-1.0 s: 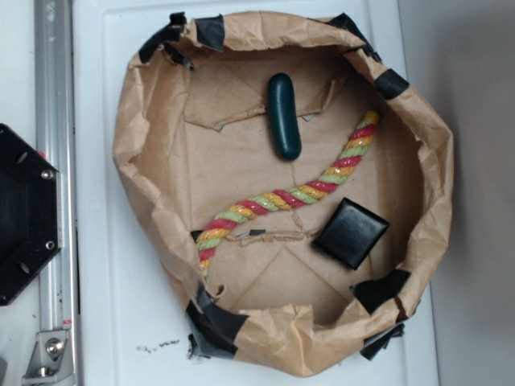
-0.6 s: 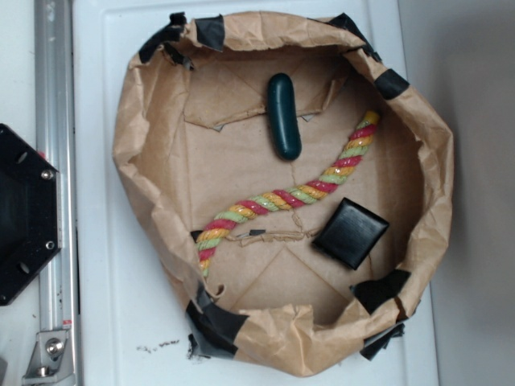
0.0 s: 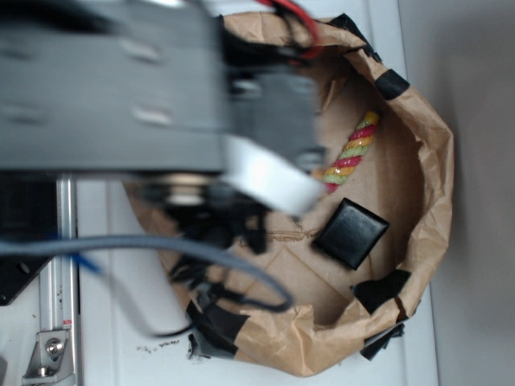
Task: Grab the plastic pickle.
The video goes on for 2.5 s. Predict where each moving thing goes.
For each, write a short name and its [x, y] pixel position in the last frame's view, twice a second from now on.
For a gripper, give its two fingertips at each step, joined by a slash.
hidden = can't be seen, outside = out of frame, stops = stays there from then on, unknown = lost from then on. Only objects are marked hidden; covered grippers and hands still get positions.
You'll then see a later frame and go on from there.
black robot gripper: [197, 149]/[262, 173] [231, 135]/[292, 156] [259, 106]/[306, 127] [260, 107]/[299, 125] [261, 108]/[293, 122] [262, 109]/[288, 121]

